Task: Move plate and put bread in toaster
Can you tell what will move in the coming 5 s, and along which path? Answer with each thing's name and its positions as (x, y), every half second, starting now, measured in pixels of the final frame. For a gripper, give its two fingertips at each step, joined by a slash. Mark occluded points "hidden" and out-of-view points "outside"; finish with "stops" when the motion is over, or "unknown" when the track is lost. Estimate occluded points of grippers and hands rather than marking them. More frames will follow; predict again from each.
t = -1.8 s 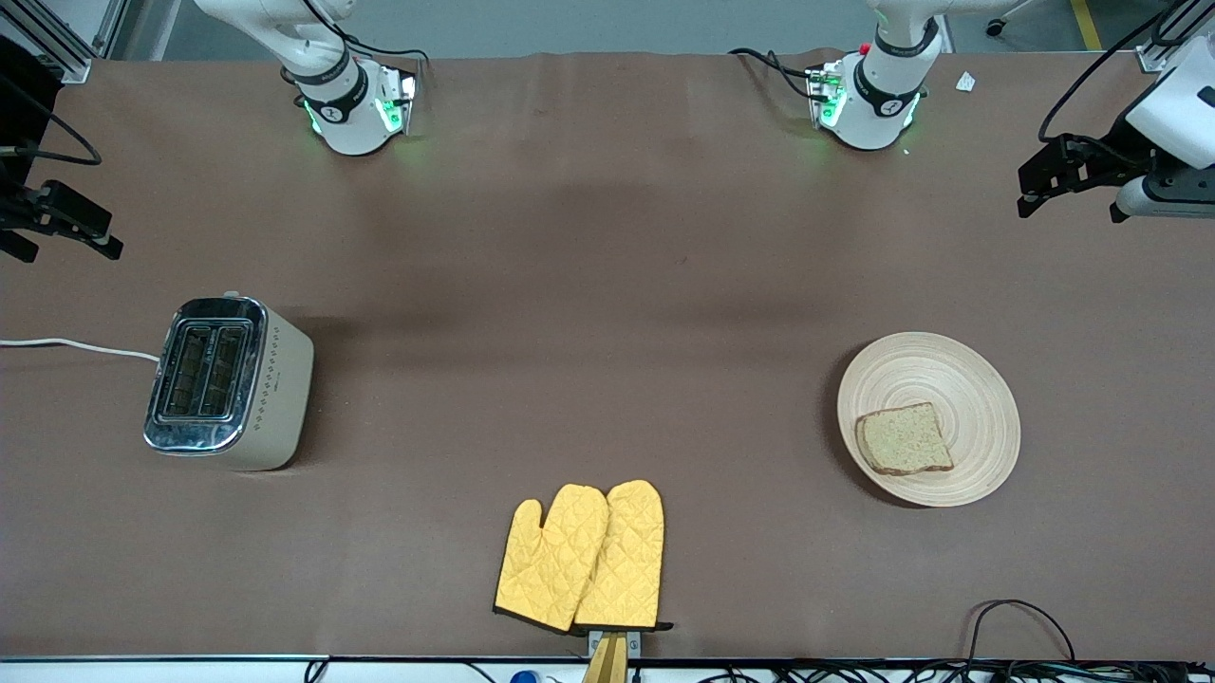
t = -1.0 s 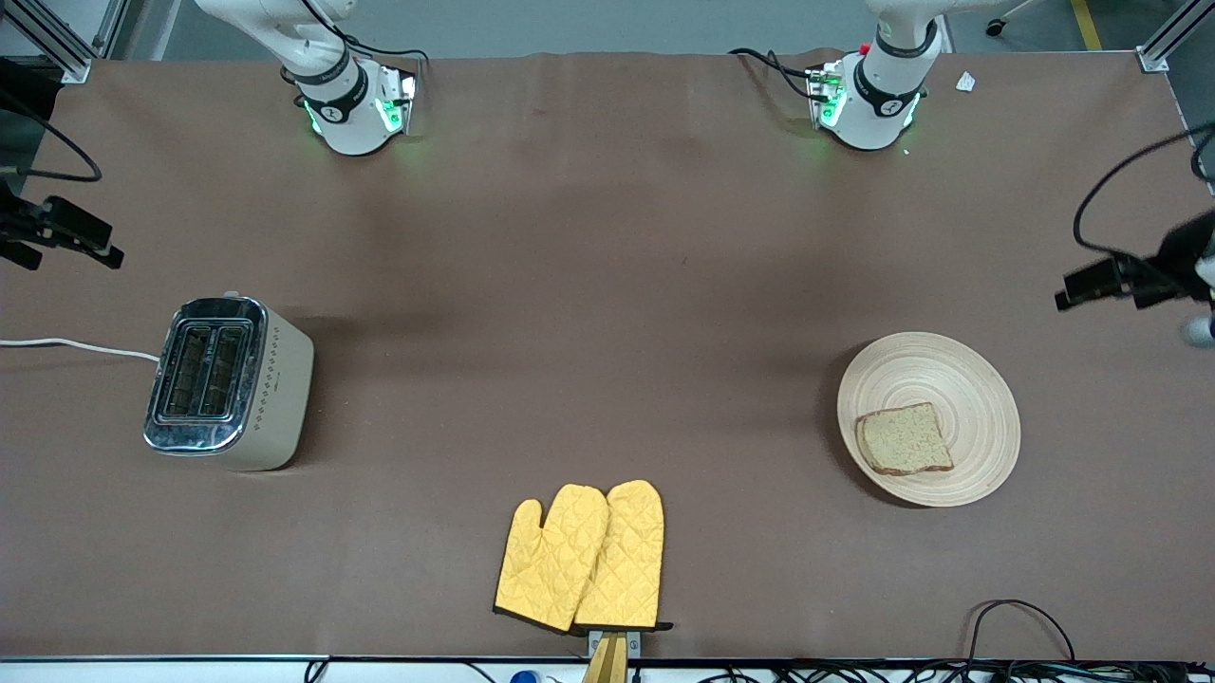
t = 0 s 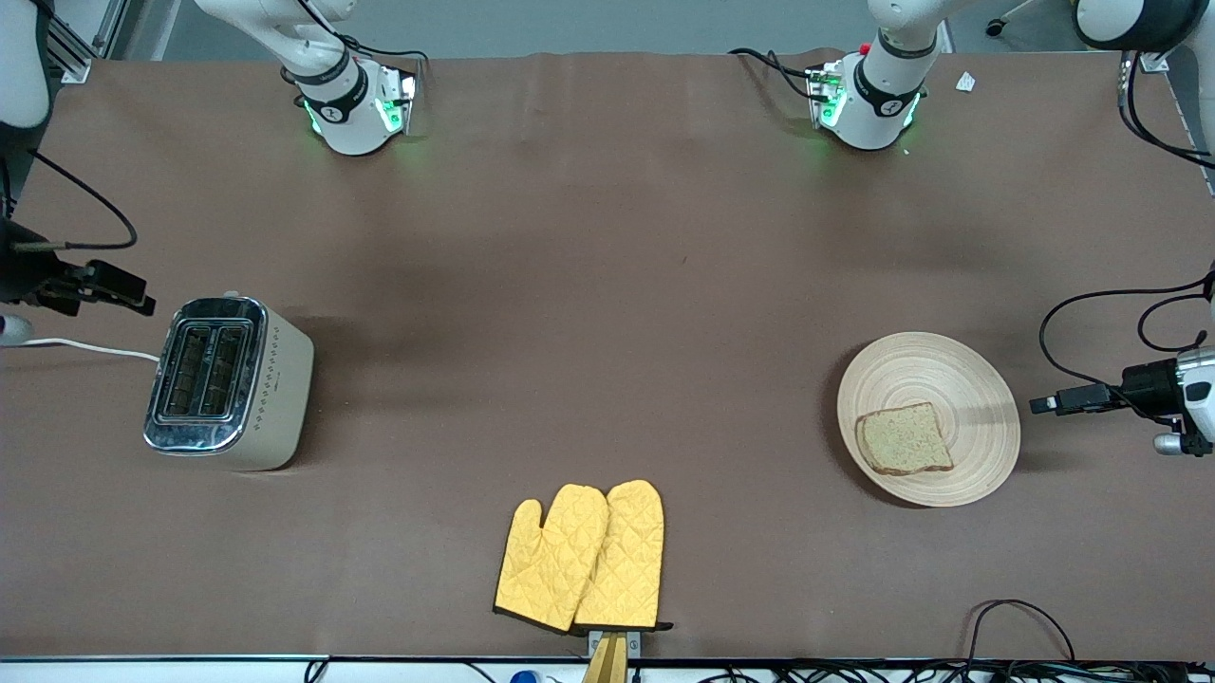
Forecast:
round wooden plate: (928, 419) (928, 419) (928, 419) (903, 418) (789, 397) (675, 377) (588, 365) (574, 374) stops
slice of bread: (904, 438) (904, 438) (903, 438) (877, 438) (760, 416) (644, 393) (556, 380) (545, 389) stops
robot's left gripper: (1034, 409)/(1056, 411) (1014, 422)/(1024, 425) (997, 425)/(1000, 426) (981, 420)/(982, 421) (873, 420)/(873, 422) (732, 400)/(733, 402) (645, 387)/(647, 389) (640, 395)/(642, 397) (678, 430)/(699, 436) (781, 462)/(826, 470) (868, 412)/(936, 417)
robot's right gripper: (81, 310)/(150, 310) (44, 261)/(121, 259) (36, 239)/(117, 235) (30, 224)/(112, 220) (38, 226)/(119, 222) (42, 227)/(122, 223) (45, 231)/(124, 227) (59, 237)/(137, 233) (196, 265)/(268, 258) (395, 338)/(455, 332) (484, 369)/(536, 368)

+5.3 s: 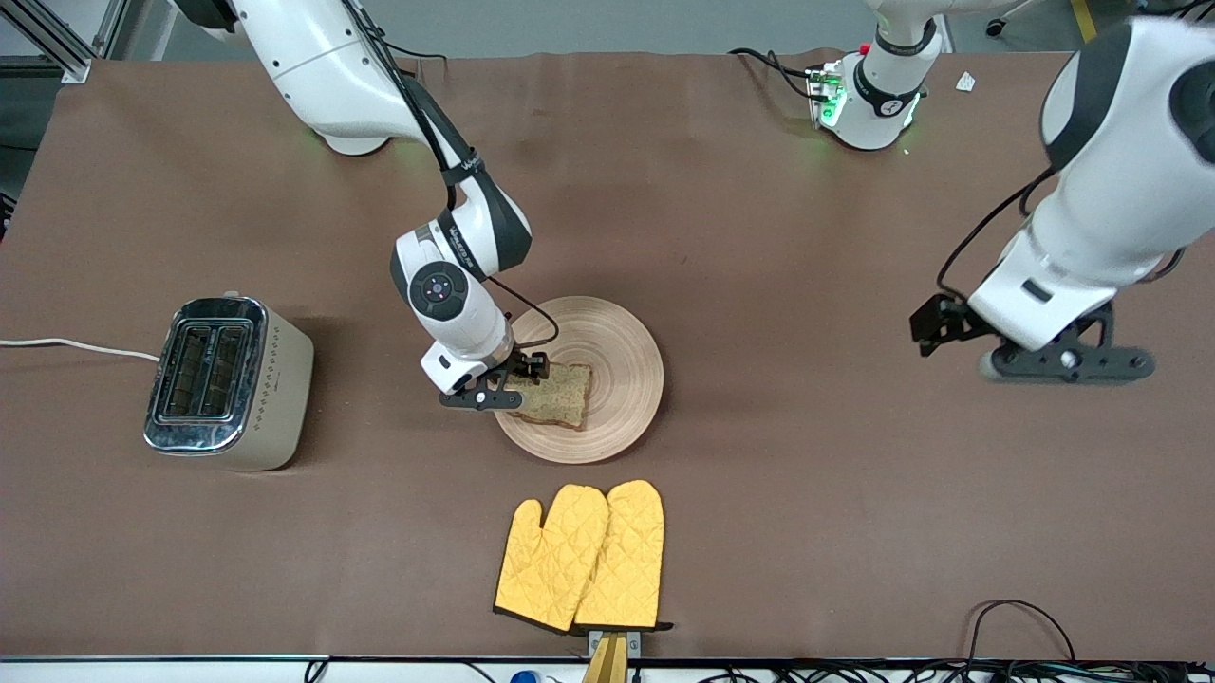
slice of bread: (547, 393) (551, 394) (552, 394) (479, 378) (335, 380) (234, 382) hidden hidden hidden hidden hidden
robot's left gripper: (926, 349)/(1006, 351) (996, 262)/(1085, 257) (1047, 207)/(1139, 205) (1051, 196)/(1140, 194) (1050, 197)/(1139, 195) (1050, 197)/(1139, 195) (1049, 198)/(1138, 196) stops
robot's right gripper: (496, 378)/(535, 379) (509, 384)/(526, 384) (527, 383)/(528, 383) (441, 355)/(443, 356) (279, 358)/(282, 358) (152, 362)/(156, 363) (114, 360)/(117, 360) (137, 361)/(140, 361) (181, 369)/(184, 370) (176, 373)/(182, 373) (152, 371)/(199, 377)

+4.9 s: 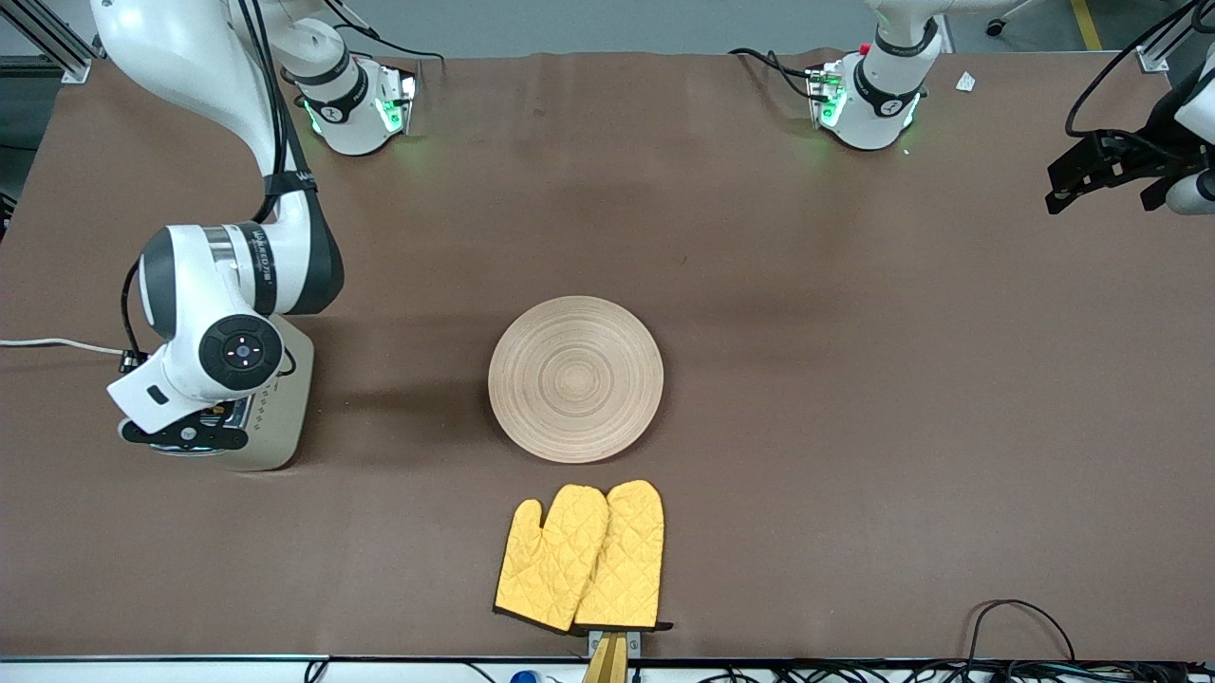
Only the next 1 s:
robot's right gripper: (153, 371)/(197, 377) (143, 352)/(198, 358) (96, 276)/(153, 280)

